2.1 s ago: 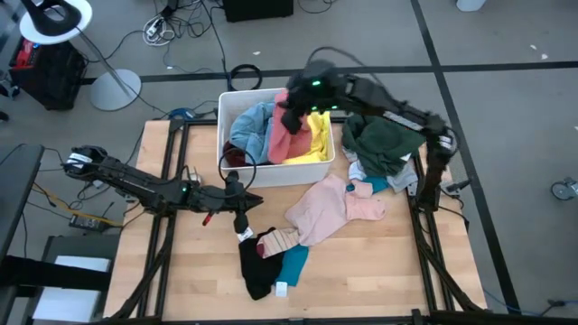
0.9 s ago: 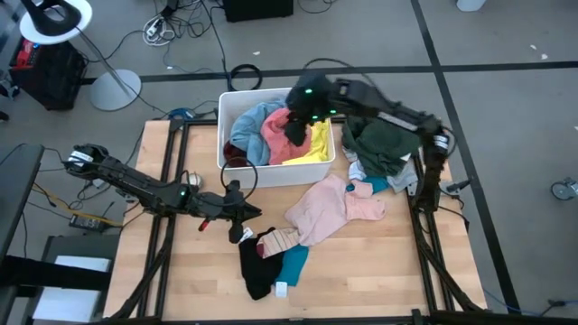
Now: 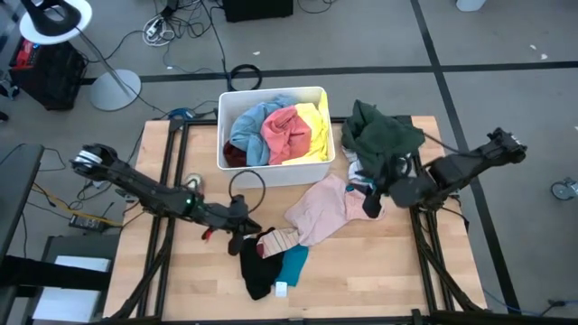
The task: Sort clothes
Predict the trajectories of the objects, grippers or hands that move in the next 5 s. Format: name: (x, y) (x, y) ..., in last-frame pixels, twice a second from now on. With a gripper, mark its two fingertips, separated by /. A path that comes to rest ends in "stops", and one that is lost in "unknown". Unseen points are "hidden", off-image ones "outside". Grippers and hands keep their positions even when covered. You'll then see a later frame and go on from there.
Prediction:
beige striped sock: (278, 242) (278, 242) (278, 242) (278, 242) (280, 241) (277, 215) (272, 182) (268, 149) (255, 117) (247, 125) (247, 125)
robot's left gripper: (262, 228)/(262, 231) (274, 237)/(274, 240) (276, 234)/(276, 234) (279, 230)/(279, 230) (284, 231)/(286, 239) (287, 232)/(288, 238) (285, 220)/(285, 220) (264, 158)/(264, 158) (247, 115)/(249, 116) (255, 133)/(260, 140) (266, 187)/(269, 196)
robot's right gripper: (350, 184)/(355, 173) (349, 193)/(354, 183) (350, 205)/(354, 194) (354, 207)/(358, 199) (351, 210)/(355, 201) stops

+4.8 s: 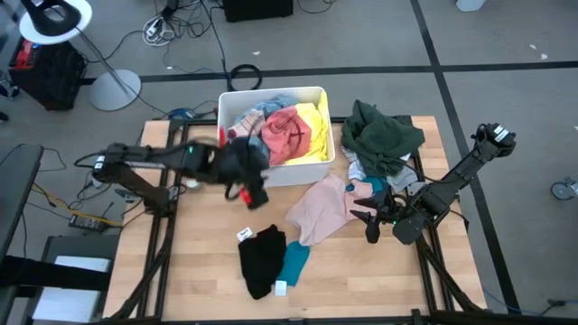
black garment: (261, 260) (261, 260) (262, 260) (265, 246) (268, 201) (256, 146) (247, 122) (246, 141) stops
robot's left gripper: (264, 165)/(268, 174) (262, 214)/(265, 222) (257, 229)/(260, 236) (262, 234)/(262, 234) (259, 191)/(259, 191) (245, 104)/(245, 104) (242, 96)/(242, 96) (260, 140)/(262, 143) (257, 138)/(261, 142) (271, 144)/(274, 150) (279, 192)/(282, 200)

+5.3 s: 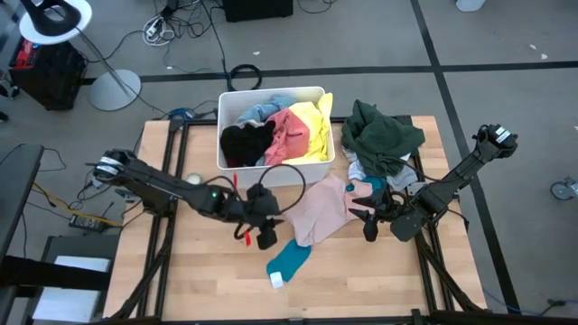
teal sock: (289, 261) (289, 261) (288, 238) (286, 201) (282, 166) (279, 139) stops
robot's left gripper: (282, 213)/(284, 220) (290, 237)/(292, 243) (289, 231)/(289, 232) (277, 172)/(277, 172) (275, 117)/(275, 117) (273, 126)/(276, 131) (265, 124)/(269, 129) (270, 135)/(273, 141) (281, 191)/(282, 199) (286, 216)/(287, 223) (282, 217)/(283, 224)
robot's right gripper: (349, 209)/(352, 201) (349, 209)/(352, 201) (349, 209)/(352, 201) (348, 209)/(352, 201) (348, 208)/(352, 200) (348, 208)/(352, 200) (348, 209)/(352, 201) (348, 209)/(351, 201) (350, 209)/(354, 201) (370, 207)/(375, 203) (369, 211)/(373, 208)

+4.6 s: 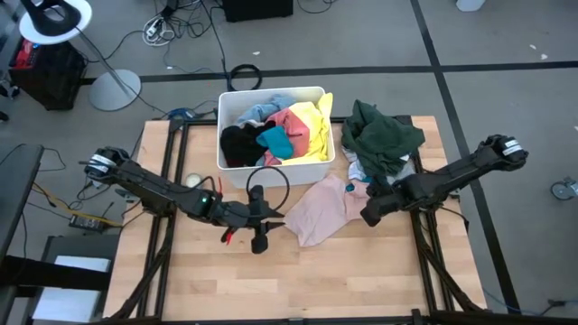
pink sock: (364, 202) (362, 201) (365, 188) (345, 169) (318, 151) (297, 136) stops
dark green garment: (380, 140) (380, 140) (380, 140) (380, 140) (380, 140) (380, 140) (380, 140) (380, 140) (381, 139) (384, 132) (371, 111)
robot's right gripper: (371, 207)/(376, 202) (370, 211)/(370, 210) (376, 185)/(376, 185) (334, 134)/(334, 134) (299, 109)/(300, 107) (320, 113)/(328, 102) (361, 117)/(376, 110) (365, 123)/(382, 121) (379, 136)/(380, 136) (403, 104)/(403, 104) (379, 70)/(379, 70)

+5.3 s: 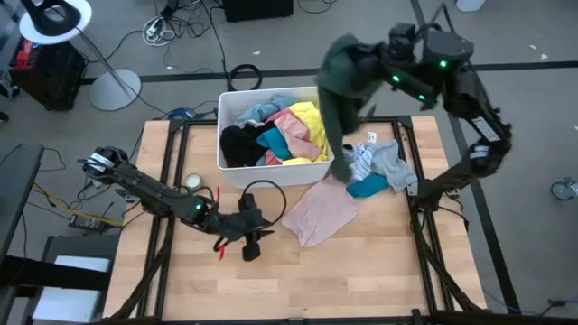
dark green garment: (344, 95) (304, 84) (281, 109) (272, 127) (271, 136) (263, 137) (266, 133) stops
robot's left gripper: (274, 224)/(275, 231) (267, 228)/(268, 235) (264, 226)/(266, 233) (262, 225)/(264, 232) (262, 225)/(264, 232) (259, 227)/(260, 234) (259, 227)/(260, 234) (259, 227)/(260, 234) (259, 227)/(260, 234) (260, 228)/(261, 235) (266, 230)/(267, 237)
robot's right gripper: (345, 46)/(345, 46) (291, 12)/(291, 12) (260, 19)/(260, 19) (292, 96)/(292, 96) (275, 134)/(275, 134) (264, 154)/(266, 151) (271, 129)/(275, 125) (308, 115)/(315, 108) (344, 124)/(352, 116) (372, 150)/(381, 145) (378, 173)/(387, 169)

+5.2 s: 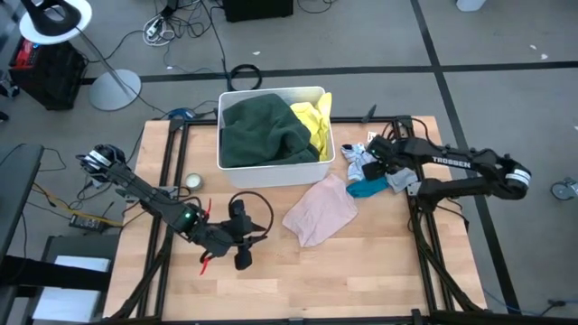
gray garment: (389, 165) (389, 166) (381, 157) (369, 132) (322, 108) (308, 120) (311, 129) stops
light blue striped sock: (356, 162) (356, 163) (354, 163) (344, 160) stops
robot's right gripper: (378, 171)/(386, 168) (382, 171)/(383, 171) (380, 155)/(380, 155) (373, 126)/(373, 126) (329, 98)/(330, 98) (308, 123)/(308, 123) (307, 136)/(308, 135) (315, 127)/(320, 120) (355, 128)/(365, 122) (352, 164)/(364, 158) (346, 177)/(356, 172)

